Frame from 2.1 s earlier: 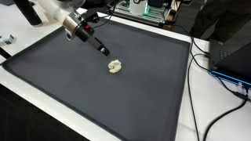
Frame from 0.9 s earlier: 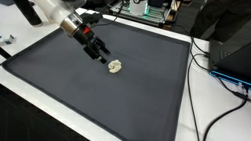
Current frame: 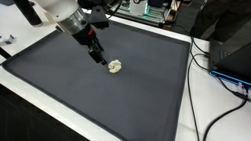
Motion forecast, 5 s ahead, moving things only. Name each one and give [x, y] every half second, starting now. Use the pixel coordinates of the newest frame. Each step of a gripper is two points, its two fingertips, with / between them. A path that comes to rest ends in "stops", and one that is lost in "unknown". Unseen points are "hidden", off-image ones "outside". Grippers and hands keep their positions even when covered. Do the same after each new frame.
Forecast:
gripper: [102, 52]/[105, 63] [103, 44]/[112, 58] [107, 48]/[120, 62] [106, 54]/[120, 69] [109, 58]/[122, 71] [112, 59]/[124, 73] [114, 58]/[125, 73] [114, 58]/[125, 73] [112, 57]/[124, 71] [107, 55]/[123, 69] [103, 47]/[121, 58]

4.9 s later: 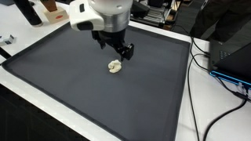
gripper: [103, 48]/[121, 59] [102, 39]/[121, 48] [103, 39]/[122, 48] [107, 55]/[128, 56] [108, 59]/[127, 58] [108, 64]/[126, 63] [107, 65]/[124, 65] [111, 66]/[118, 66] [113, 66]/[115, 66] [113, 66]/[115, 66] [109, 66]/[119, 66]

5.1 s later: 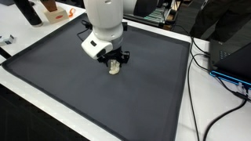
gripper: [108, 65]/[120, 66] [103, 62]/[122, 64] [95, 53]/[114, 59] [90, 46]/[102, 56] [95, 46]/[101, 55] [102, 48]/[100, 56] [105, 51]/[98, 58] [107, 54]/[101, 61] [110, 55]/[104, 61] [109, 54]/[104, 61] [106, 55]/[106, 65]

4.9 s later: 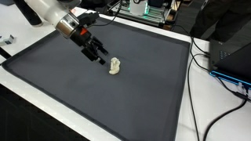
gripper: [107, 55]/[105, 63] [102, 60]/[106, 70] [101, 63]/[113, 74] [106, 65]/[123, 75] [107, 67]/[126, 74] [108, 65]/[126, 72] [110, 61]/[125, 72] [113, 56]/[126, 69] [115, 53]/[127, 66] stops

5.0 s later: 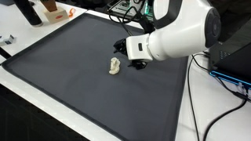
gripper: [115, 52]/[128, 64] [113, 54]/[128, 65] [109, 49]/[126, 61] [103, 40]/[121, 52] [102, 37]/[120, 48] [105, 42]/[119, 56] [108, 51]/[115, 67] [111, 54]/[114, 68] [113, 54]/[115, 68] [113, 56]/[115, 70] [113, 59]/[115, 71]

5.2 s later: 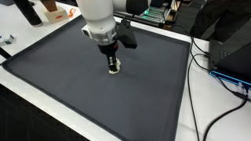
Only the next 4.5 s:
gripper: [114, 62]/[115, 71] [114, 65]/[115, 68] [114, 65]/[114, 68] [114, 65]/[115, 68] [115, 61]/[116, 72] [114, 58]/[117, 72] [108, 53]/[117, 65] [102, 49]/[114, 54] [102, 50]/[110, 50] [107, 52]/[112, 52]

